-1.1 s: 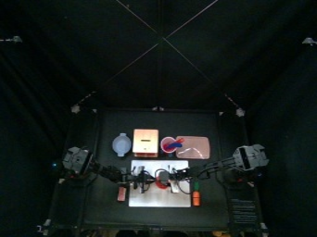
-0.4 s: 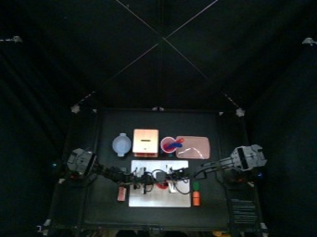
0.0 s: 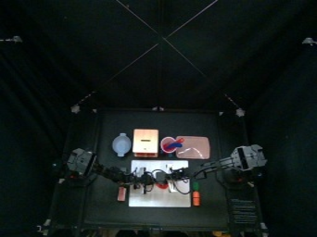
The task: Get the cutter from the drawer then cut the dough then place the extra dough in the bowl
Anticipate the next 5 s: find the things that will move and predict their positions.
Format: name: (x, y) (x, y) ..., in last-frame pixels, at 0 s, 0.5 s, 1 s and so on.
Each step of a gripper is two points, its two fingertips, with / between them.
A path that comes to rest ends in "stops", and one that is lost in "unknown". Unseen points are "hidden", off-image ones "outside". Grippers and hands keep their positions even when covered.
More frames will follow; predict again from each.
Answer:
red dough ring: (162, 183) (162, 183) (162, 183) (161, 183) (158, 183) (158, 183) (158, 183) (158, 178) (157, 167) (136, 156) (124, 147)
robot's left gripper: (157, 178)/(157, 183) (157, 178)/(157, 183) (158, 176)/(158, 182) (158, 176)/(158, 181) (156, 173)/(156, 180) (157, 171)/(156, 181) (157, 173)/(157, 182) (158, 173)/(158, 180) (154, 158)/(154, 166) (132, 146)/(134, 154) (120, 137)/(123, 143)
robot's right gripper: (161, 183)/(161, 181) (167, 177)/(166, 175) (180, 173)/(180, 172) (180, 178)/(180, 169) (176, 178)/(176, 169) (174, 178)/(174, 169) (174, 178)/(174, 169) (174, 178)/(174, 169) (173, 178)/(174, 169) (163, 174)/(162, 164) (163, 173)/(162, 163)

